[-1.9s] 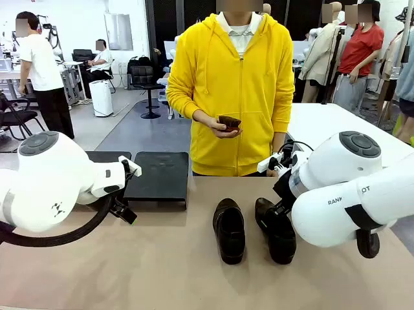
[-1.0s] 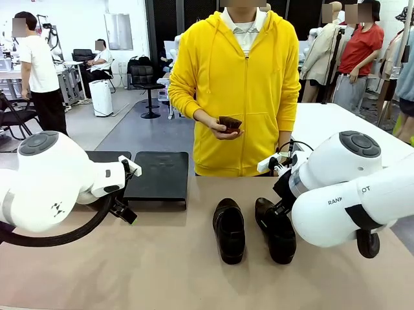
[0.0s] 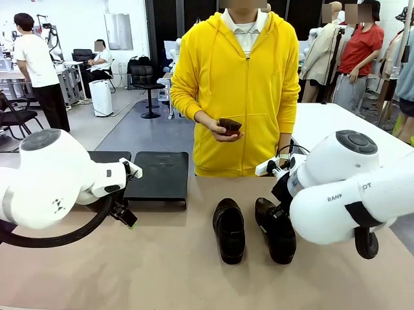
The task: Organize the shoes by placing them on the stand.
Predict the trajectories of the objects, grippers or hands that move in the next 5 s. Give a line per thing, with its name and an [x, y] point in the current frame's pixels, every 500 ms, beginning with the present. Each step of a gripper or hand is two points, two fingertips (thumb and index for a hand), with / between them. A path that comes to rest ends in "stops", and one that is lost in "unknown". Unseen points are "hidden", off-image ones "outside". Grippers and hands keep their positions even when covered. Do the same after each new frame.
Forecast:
black leather shoe: hidden [309, 199] [309, 199] [309, 199] [309, 199] [309, 199] [305, 193] [287, 163] [245, 140] [241, 139] [242, 139]
red-brown shoe brush: [230, 127] [229, 127] [228, 127] [228, 129] [228, 129] [228, 131] [229, 133] [226, 133] [213, 132] [214, 123] [228, 121]
hand on the left: [225, 130]/[243, 133] [224, 130]/[241, 134] [223, 130]/[241, 134] [223, 132]/[240, 135] [223, 133]/[240, 137] [223, 135]/[240, 139] [224, 137]/[241, 141] [220, 137]/[237, 141] [208, 135]/[224, 139] [209, 123]/[224, 132] [223, 122]/[240, 120]
hand on the right: [276, 174]/[279, 182] [274, 175]/[279, 183] [274, 175]/[279, 183] [263, 154]/[264, 165] [303, 174]/[311, 187] [318, 188]/[328, 198] [316, 186]/[324, 193] [298, 153]/[307, 161] [253, 130]/[260, 152] stops
robot's left gripper: [132, 223]/[112, 210] [110, 204]/[86, 200] [4, 184]/outside stops
robot's right gripper: [285, 212]/[264, 227] [328, 193]/[305, 203] outside outside outside outside [376, 150]/[343, 152] outside/[388, 159] outside [381, 173]/[349, 165] [291, 195]/[258, 193]

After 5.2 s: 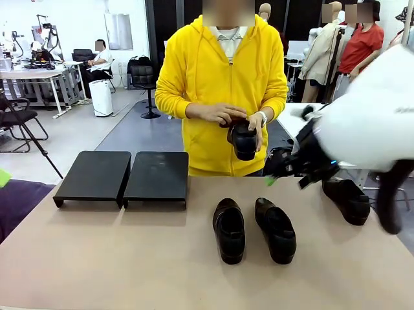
black leather shoe: [243, 139] [244, 139] [242, 138] [242, 138] [266, 143] [294, 170] [307, 195] [306, 199] stops
red-brown shoe brush: [233, 120] [233, 119] [211, 118] [211, 122] [216, 125] [222, 127] [224, 127] [224, 127] [222, 127] [219, 126] [214, 124]
hand on the left: [229, 122]/[246, 116] [230, 121]/[246, 114] [208, 117]/[221, 125] [208, 122]/[222, 129] [213, 125]/[227, 132] [219, 126]/[232, 134] [221, 126]/[234, 135] [220, 126]/[233, 136] [219, 127]/[232, 135] [216, 125]/[229, 134] [212, 124]/[225, 132]
hand on the right: [250, 129]/[257, 151] [251, 129]/[259, 150] [250, 127]/[257, 149] [250, 128]/[257, 150] [275, 131]/[284, 155] [304, 162]/[314, 181] [318, 190]/[327, 207] [313, 181]/[323, 190] outside outside outside
robot's right gripper: [295, 191]/[263, 187] [399, 190]/[360, 182] [353, 183]/[318, 179] [335, 180]/[303, 175] [393, 171]/[359, 164] outside/[413, 162] outside outside [276, 208]/[237, 203] [255, 205]/[218, 202] [254, 220]/[221, 220]

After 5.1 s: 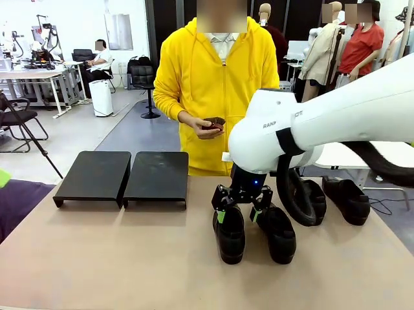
black leather shoe: [229, 231] [229, 231] [229, 231] [229, 231] [227, 223] [225, 201] [236, 206] [196, 227] [145, 250] [151, 252] [156, 254]
red-brown shoe brush: [213, 124] [214, 125] [214, 126] [218, 128] [224, 129] [234, 129] [235, 129] [234, 130] hidden [232, 129] [232, 129]
hand on the left: [211, 123]/[224, 132] [211, 124]/[224, 132] [212, 125]/[224, 134] [216, 127]/[229, 135] [223, 128]/[235, 136] [234, 129]/[244, 137] [234, 129]/[246, 138] [233, 129]/[245, 138] outside [229, 129]/[241, 138] [229, 129]/[241, 138]
hand on the right: outside outside outside outside outside [273, 176]/[278, 181] outside [337, 162]/[353, 170] [357, 181]/[375, 190] [361, 190]/[376, 203] [360, 192]/[371, 205]
robot's right gripper: [252, 221]/[221, 221] [254, 226]/[224, 224] [256, 231]/[226, 229] [248, 235]/[232, 233] [241, 236]/[239, 236] [241, 205]/[240, 205] [260, 212]/[259, 212] [217, 235]/[216, 235] [146, 258]/[144, 258] [163, 255]/[161, 255] [169, 258]/[158, 256]

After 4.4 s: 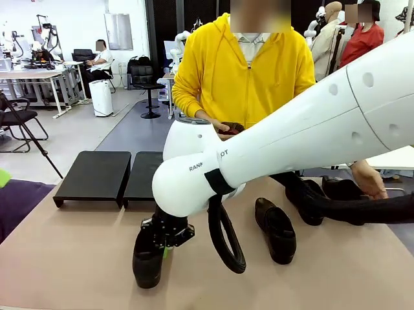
black leather shoe: [150, 252] [155, 254] [158, 255] stops
black leather shoe: [347, 200] [346, 200] [346, 195] [335, 174] [289, 157] hidden [250, 143] [245, 144] [245, 143] [249, 140] [255, 139]
red-brown shoe brush: [232, 129] [232, 129] [232, 129] hidden hidden hidden [215, 128] [218, 121] [227, 120] [236, 119] [241, 116]
hand on the left: [229, 129]/[241, 138] [229, 129]/[241, 138] [230, 129]/[241, 138] outside outside outside [212, 127]/[225, 136] [223, 122]/[228, 128] [228, 122]/[240, 121] [232, 121]/[250, 115] [237, 118]/[256, 112]
hand on the right: [362, 189]/[376, 203] [361, 192]/[372, 205] [359, 188]/[369, 201] [344, 162]/[359, 177] [300, 145]/[310, 163] outside [260, 132]/[266, 158] [251, 134]/[259, 158] [253, 133]/[260, 156] [259, 132]/[265, 156] [265, 132]/[271, 155]
robot's left gripper: [6, 182]/outside [6, 182]/outside [6, 182]/outside [6, 182]/outside [6, 182]/outside [6, 182]/outside [6, 182]/outside [6, 182]/outside [6, 182]/outside [6, 182]/outside [93, 224]/[68, 221]
robot's right gripper: [159, 257]/[158, 257] [167, 258]/[160, 257] [176, 248]/[151, 244] [219, 229]/[185, 227] [193, 264]/[156, 272] [218, 254]/[181, 258] [361, 249]/[325, 241] [413, 242]/[386, 219] stops

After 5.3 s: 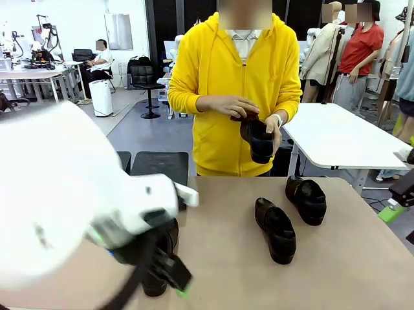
black leather shoe: [158, 255] [158, 255] [158, 255] [158, 255] [158, 255] [158, 255] [134, 236] [93, 204] [52, 172] [24, 174] [24, 175]
robot's left gripper: [182, 285]/[150, 266] [196, 268]/[164, 251] [196, 268]/[165, 250] [194, 252]/[164, 242] [192, 262]/[162, 253] [183, 261]/[166, 256] [175, 256]/[173, 255] [165, 234]/[164, 234] [74, 174]/[73, 173] [13, 182]/[12, 182] [26, 180]/[25, 180]

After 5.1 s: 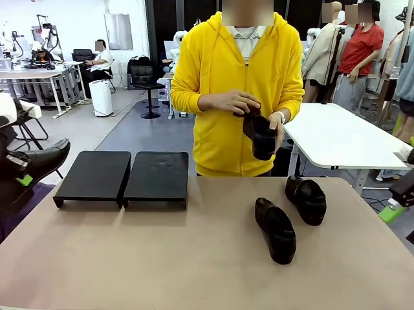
black leather shoe: [25, 174] [57, 146] [73, 144] [74, 155] [75, 164] [76, 167] stops
black leather shoe: [260, 136] [259, 137] [258, 137] [258, 135] [259, 134] [258, 134] [257, 133] [257, 132] [256, 130] [253, 127] [249, 124]
red-brown shoe brush: [246, 110] [246, 110] [246, 110] [247, 111] [247, 111] [248, 112] [246, 110] [243, 109] [237, 109] [218, 105] [219, 106]
hand on the left: [243, 113]/[259, 106] [241, 114]/[258, 107] [241, 114]/[258, 107] [241, 115]/[258, 108] [241, 114]/[260, 107] [242, 114]/[260, 107] [241, 114]/[258, 107] [240, 113]/[257, 105] [233, 113]/[249, 106] [215, 109]/[228, 108] [216, 109]/[228, 108]
hand on the right: [272, 129]/[276, 152] [271, 129]/[275, 152] [270, 128]/[274, 152] [269, 127]/[274, 150] [270, 126]/[275, 149] [269, 125]/[275, 148] [268, 125]/[274, 147] [268, 124]/[274, 147] [267, 121]/[273, 145] [263, 116]/[269, 141] [259, 114]/[265, 138]
robot's left gripper: [27, 181]/[25, 180] [60, 150]/[59, 149] [80, 143]/[79, 143] [81, 157]/[80, 157] [80, 167]/[79, 167] [85, 164]/[75, 162] [82, 148]/[59, 144] [43, 163]/[22, 161] [4, 221]/outside [7, 213]/outside [7, 214]/outside

